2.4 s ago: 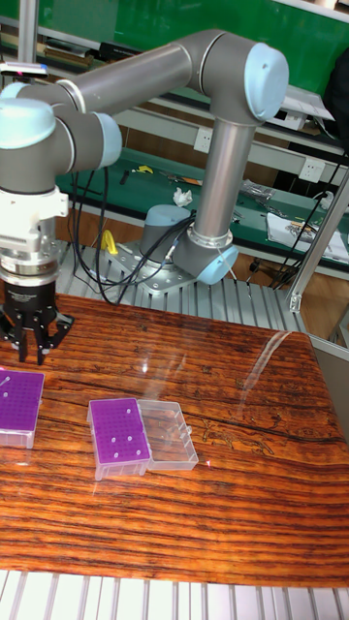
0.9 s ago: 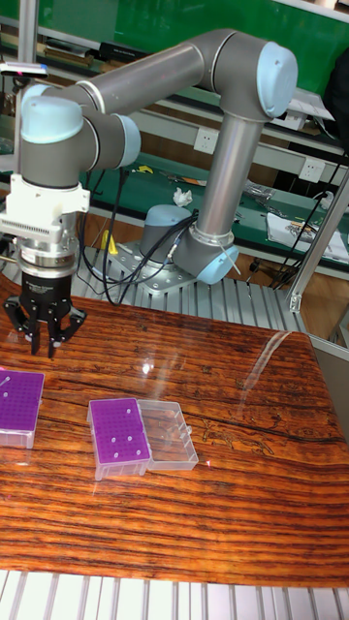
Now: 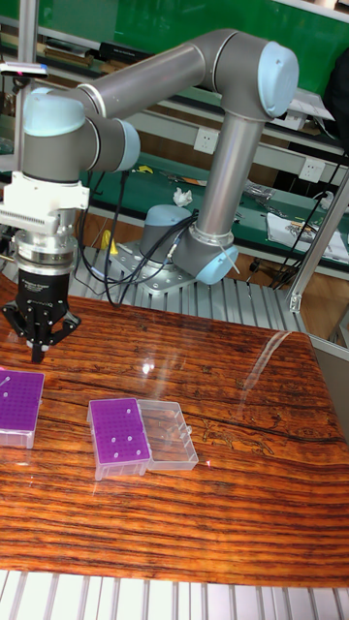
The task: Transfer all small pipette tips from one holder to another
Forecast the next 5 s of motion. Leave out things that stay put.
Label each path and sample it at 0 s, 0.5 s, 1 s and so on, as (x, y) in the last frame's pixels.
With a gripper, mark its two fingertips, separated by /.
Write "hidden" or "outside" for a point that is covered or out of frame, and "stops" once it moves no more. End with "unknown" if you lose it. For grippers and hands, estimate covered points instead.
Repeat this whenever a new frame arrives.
black two-finger gripper: (34, 362)/(39, 363) (34, 350)/(38, 351) (33, 339)/(38, 340) (39, 335)/(44, 336) (46, 331)/(50, 332) (53, 329)/(57, 330) (61, 331)/(66, 332) (76, 343)/(84, 344) (92, 357)/(105, 358) (109, 378)/(123, 379) (125, 403)/(141, 404)

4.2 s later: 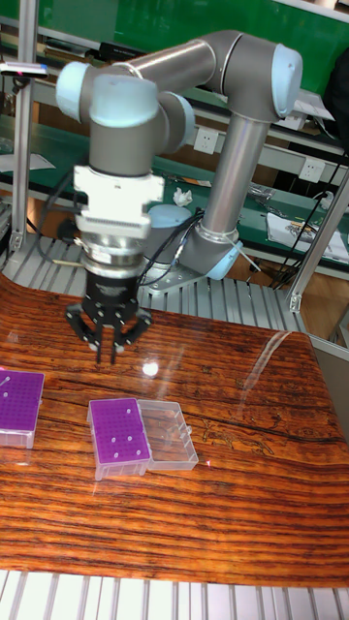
black two-finger gripper: (99, 363)/(113, 364) (115, 388)/(130, 389) (125, 406)/(140, 407) (124, 415)/(139, 415) (124, 423)/(138, 423) (124, 423)/(137, 423) (123, 420)/(136, 420) (120, 416)/(132, 417) (118, 412)/(129, 414) (119, 410)/(130, 411) (121, 409)/(131, 411)

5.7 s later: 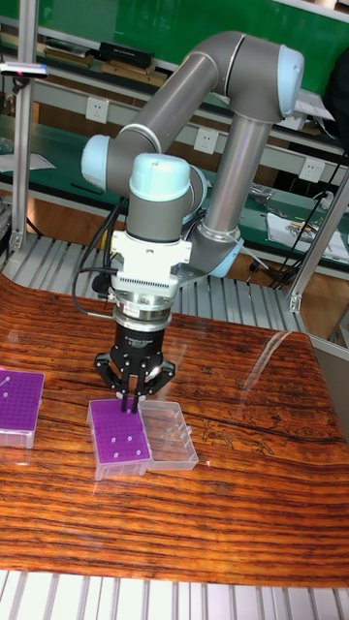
small clear pipette tip: (129, 411) (129, 411) (129, 411) (129, 411) (129, 412) (129, 414) (129, 417) (128, 415) (127, 412) (122, 404) (107, 397)
black two-finger gripper: (123, 411)/(134, 412) (123, 412)/(134, 413) (124, 413)/(134, 414) (123, 413)/(133, 415) (124, 414)/(132, 415) (125, 416)/(132, 417) (126, 418)/(131, 419) (126, 414)/(131, 415) (125, 409)/(130, 410) (120, 401)/(125, 402) (105, 394)/(110, 395)

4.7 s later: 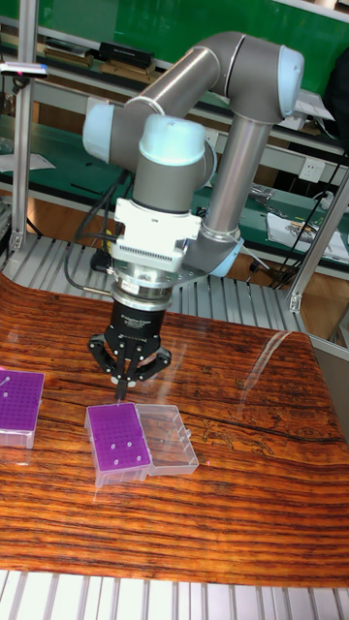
small clear pipette tip: (119, 400) (98, 394) (77, 388) (53, 382) (40, 381) (27, 382) (22, 383) (22, 384) stops
black two-finger gripper: (118, 398)/(123, 399) (96, 392)/(102, 392) (75, 385)/(80, 386) (51, 379)/(57, 379) (38, 378)/(44, 379) (25, 379)/(31, 379) (20, 380)/(26, 381) (20, 382)/(26, 383) stops

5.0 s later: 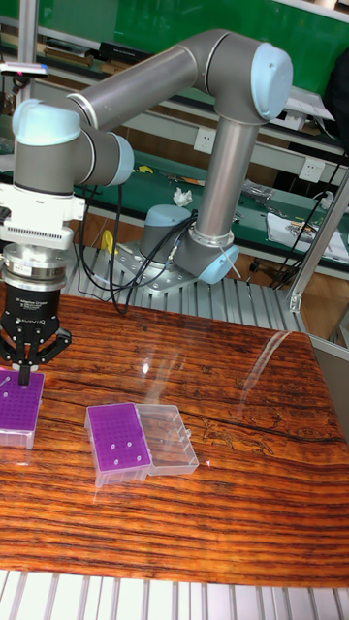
small clear pipette tip: (24, 385) (27, 382) (31, 378) (33, 375) stops
black two-finger gripper: (21, 385)/(26, 385) (21, 385)/(26, 385) (21, 385)/(27, 386) (23, 385)/(29, 386) (29, 384)/(38, 385) (35, 383)/(47, 384) (50, 390)/(64, 391) (77, 410)/(92, 410) (105, 429)/(120, 430) (124, 444)/(139, 445) (130, 451)/(144, 451)

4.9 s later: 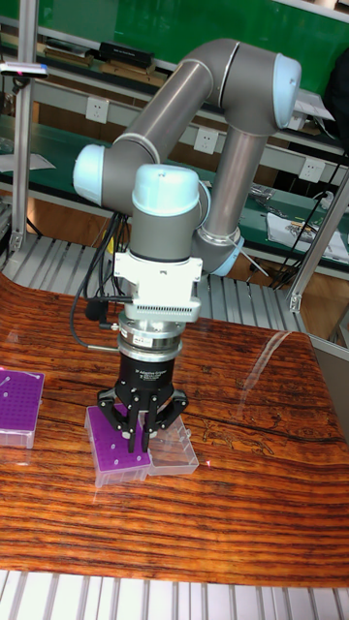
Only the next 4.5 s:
black two-finger gripper: (131, 452)/(145, 452) (127, 449)/(140, 450) (125, 447)/(138, 447) (124, 445)/(136, 445) (124, 444)/(136, 445) (124, 444)/(135, 445) (123, 444)/(135, 445) (123, 444)/(135, 445) stops

